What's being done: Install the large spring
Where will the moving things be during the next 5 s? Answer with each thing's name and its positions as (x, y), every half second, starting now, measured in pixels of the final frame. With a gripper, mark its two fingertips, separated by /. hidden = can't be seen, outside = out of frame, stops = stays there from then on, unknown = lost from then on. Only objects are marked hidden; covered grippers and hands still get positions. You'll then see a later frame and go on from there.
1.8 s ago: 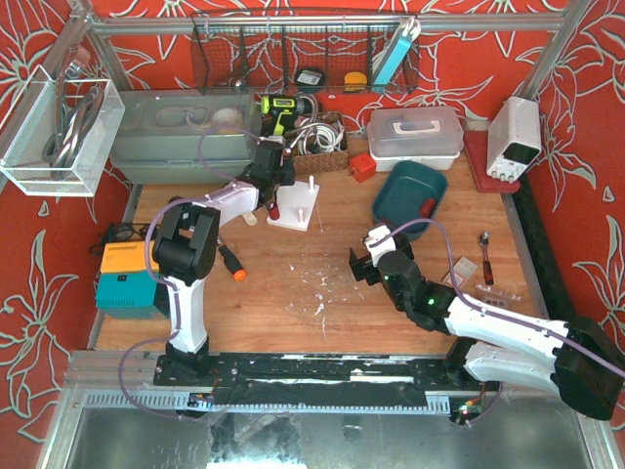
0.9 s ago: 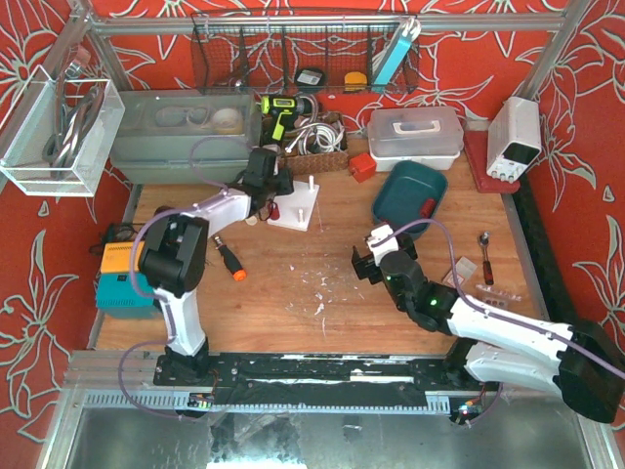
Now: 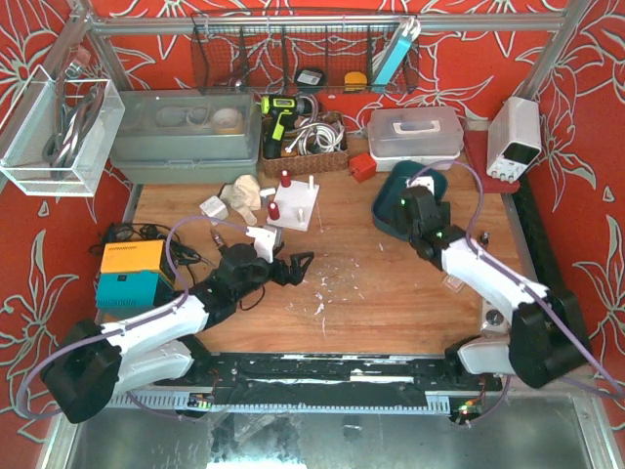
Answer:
red coil spring: hidden hidden (426, 210) hidden hidden hidden hidden hidden (351, 234) (329, 254) (324, 258)
robot's left gripper: (283, 243)/(312, 254) (279, 241)/(308, 254) (279, 240)/(308, 253) (279, 239)/(308, 252) (278, 238)/(307, 252) (279, 239)/(308, 252) (278, 238)/(308, 252) (275, 238)/(305, 250) (283, 233)/(309, 241) (306, 236)/(322, 240) (312, 241)/(326, 244)
robot's right gripper: (399, 208)/(436, 206) (411, 198)/(427, 200) (415, 200)/(429, 202) (418, 207)/(431, 209) (419, 210)/(430, 212) (417, 207)/(427, 209) (412, 199)/(422, 201) (383, 201)/(395, 198) (349, 240)/(359, 233) (325, 259)/(332, 249) (320, 263)/(327, 253)

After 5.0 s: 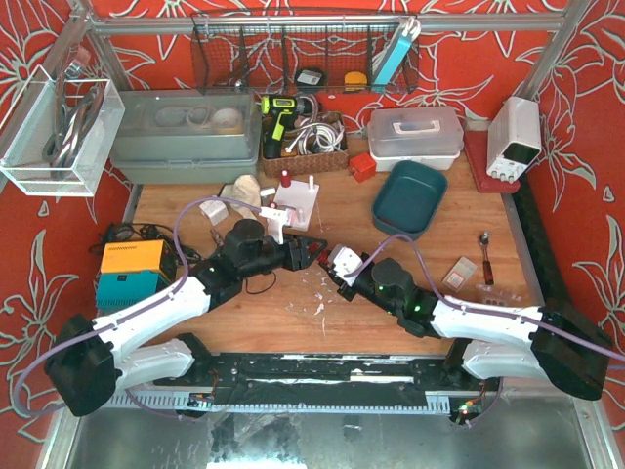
red coil spring: (324, 258) (321, 254) (320, 253) (319, 254) (314, 252) (306, 220) hidden hidden hidden hidden hidden
robot's left gripper: (312, 241)/(326, 244) (312, 241)/(327, 245) (314, 245)/(328, 248) (319, 249)/(328, 250) (318, 247)/(324, 249) (297, 212)/(307, 213) (296, 186)/(306, 187) (304, 168)/(314, 169) stops
robot's right gripper: (320, 263)/(327, 253) (320, 263)/(327, 252) (320, 262)/(327, 252) (320, 262)/(327, 251) (317, 262)/(330, 245) (346, 233)/(383, 219) (361, 239)/(397, 228) stops

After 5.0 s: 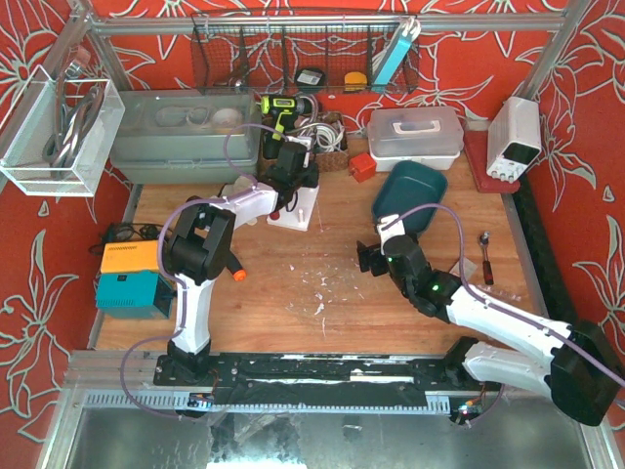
robot's left gripper: (306, 165)/(316, 167) (306, 167)/(316, 168) (306, 171)/(316, 172) (304, 168)/(322, 172) (291, 180)/(324, 184) (289, 247)/(319, 261) (290, 243)/(320, 258) (287, 240)/(319, 254) stops
robot's right gripper: (359, 242)/(395, 231) (359, 243)/(394, 231) (360, 242)/(395, 231) (361, 241)/(397, 231) (376, 223)/(413, 221) (402, 211)/(420, 214) (389, 204)/(408, 208) (396, 220)/(420, 223) (392, 221)/(414, 226) (383, 209)/(396, 217) (395, 204)/(403, 209)

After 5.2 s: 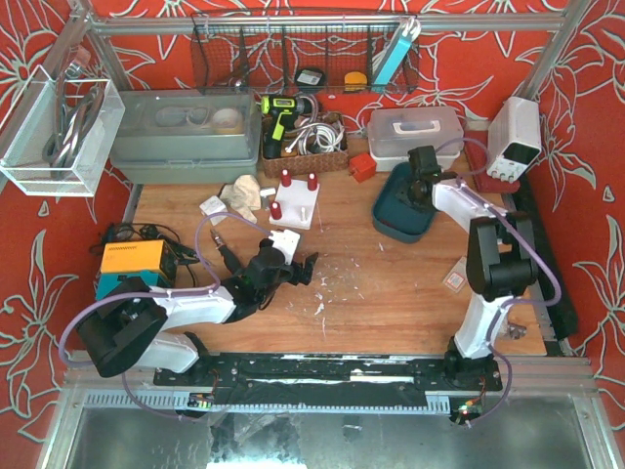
red coil spring: hidden hidden hidden (396, 237) (399, 236) (398, 235) (396, 234) (394, 232) (389, 227) stops
robot's left gripper: (285, 239)/(317, 254) (281, 234)/(314, 249) (283, 236)/(315, 251) (285, 237)/(317, 252) (287, 238)/(319, 253) (284, 250)/(314, 267) (301, 206)/(334, 218) (286, 223)/(321, 244) (286, 223)/(321, 244) (279, 221)/(315, 240) (279, 227)/(315, 248)
robot's right gripper: (404, 196)/(415, 201) (431, 206)/(450, 212) (426, 220)/(438, 222) (433, 215)/(436, 215) (427, 205)/(430, 204) (429, 205)/(431, 204) (422, 205)/(424, 204) (432, 206)/(435, 205) (427, 203)/(430, 203) (423, 218)/(435, 214) (393, 222)/(406, 216)

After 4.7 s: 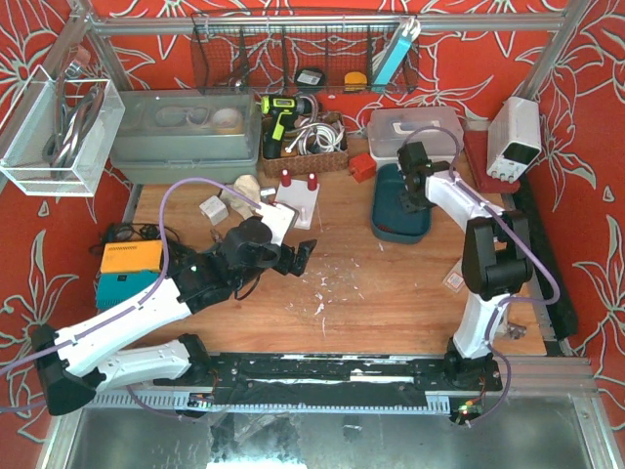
red coil spring: (385, 230) (390, 230) (396, 231) (403, 229) hidden hidden (359, 200) (355, 219) (356, 222) stops
robot's left gripper: (278, 222)/(315, 242) (280, 227)/(315, 248) (281, 227)/(316, 248) (284, 228)/(318, 250) (284, 229)/(319, 249) (271, 230)/(307, 238) (290, 226)/(306, 223) (326, 225)/(344, 217) (347, 231)/(362, 225) (355, 228)/(365, 223) (352, 219)/(360, 216)
robot's right gripper: (413, 207)/(427, 202) (383, 229)/(396, 222) (382, 236)/(395, 228) (394, 229)/(404, 223) (402, 235)/(410, 230) (390, 203)/(399, 197) (352, 223)/(360, 214) (353, 235)/(361, 225) (352, 236)/(360, 227) (355, 238)/(363, 229) (356, 250)/(381, 225)

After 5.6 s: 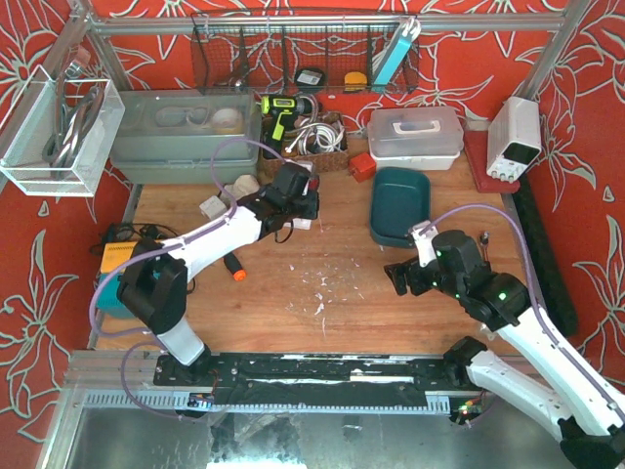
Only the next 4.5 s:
robot's left gripper: (306, 197)/(316, 198) (299, 198)/(309, 199) (298, 198)/(308, 199) (296, 204)/(306, 205) (296, 215)/(307, 216) (284, 196)/(318, 195) (243, 230)/(279, 233) (216, 218)/(252, 218) (217, 221)/(252, 225) (211, 220)/(246, 222)
robot's right gripper: (386, 268)/(421, 251) (390, 265)/(425, 250) (390, 265)/(426, 250) (391, 265)/(427, 250) (391, 264)/(427, 248) (403, 241)/(443, 229) (423, 224)/(464, 221) (444, 227)/(482, 230) (435, 220)/(471, 222) (428, 217)/(463, 216)

